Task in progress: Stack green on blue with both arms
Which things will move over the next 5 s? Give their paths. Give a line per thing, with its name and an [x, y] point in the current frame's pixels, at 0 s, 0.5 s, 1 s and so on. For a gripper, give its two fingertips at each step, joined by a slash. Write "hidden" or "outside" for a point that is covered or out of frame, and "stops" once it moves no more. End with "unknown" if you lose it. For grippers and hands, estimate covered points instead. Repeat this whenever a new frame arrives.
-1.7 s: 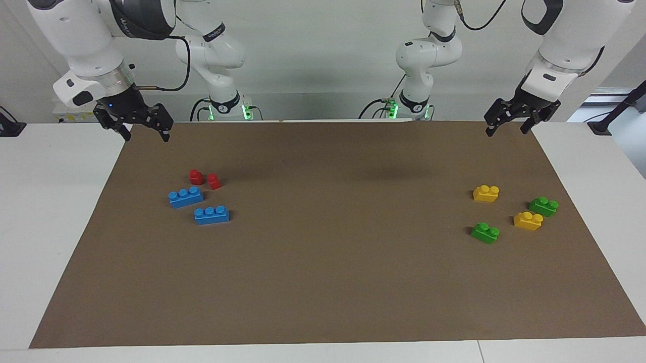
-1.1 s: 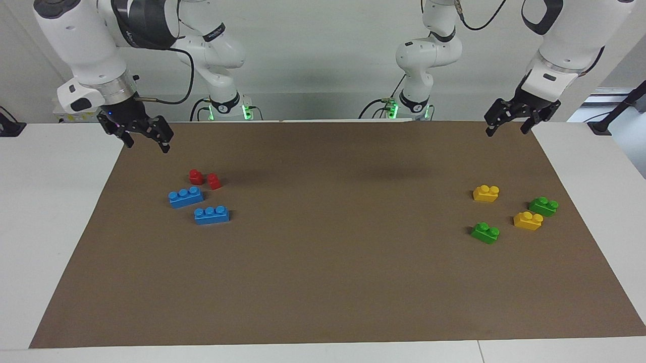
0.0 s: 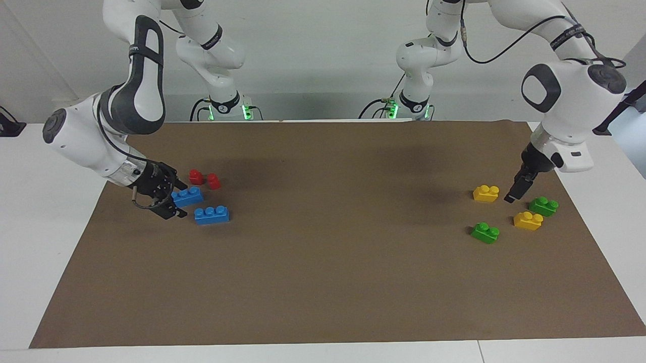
long blue brick: [212, 215] [212, 215] [212, 215] [212, 215] [212, 215] [212, 214] [209, 210] [297, 200] [341, 200] stops
green brick: [486, 233] [486, 233] [486, 233] [486, 233] [486, 233] [486, 233] [489, 231] [456, 201] [401, 189] [372, 190] [356, 194]
robot's left gripper: [511, 197]/[521, 177] [507, 226]/[508, 203] [503, 242]/[504, 219] [498, 249]/[499, 226] [492, 248]/[494, 225] [491, 242]/[492, 234] [496, 231]/[497, 222] [460, 203]/[462, 194] [405, 199]/[405, 189] [374, 200]/[372, 192] [361, 202]/[361, 195]
robot's right gripper: [185, 190]/[185, 215] [193, 195]/[193, 221] [199, 200]/[199, 224] [203, 201]/[202, 225] [203, 205]/[203, 227] [205, 214]/[205, 223] [217, 210]/[217, 219] [312, 199]/[313, 208] [333, 201]/[334, 209] stops

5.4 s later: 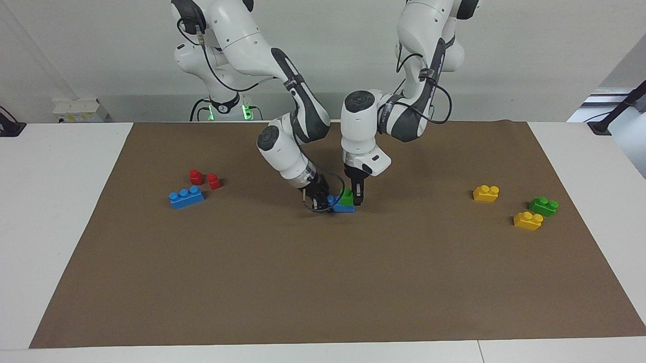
robot's left gripper: [357, 206]/[356, 198] [352, 204]/[351, 196] [352, 205]/[352, 198] [357, 209]/[357, 196] [404, 211]/[405, 188] [453, 201]/[465, 179] [485, 187]/[510, 173] [488, 161]/[519, 155] [488, 145]/[520, 140] stops
robot's right gripper: [332, 204]/[332, 212] [332, 204]/[332, 212] [333, 204]/[332, 212] [331, 203]/[331, 214] [311, 202]/[307, 226] [250, 193]/[260, 214] [181, 175]/[207, 182] [150, 139]/[182, 142] [136, 132]/[170, 136] [126, 138]/[161, 142] [126, 137]/[161, 141]

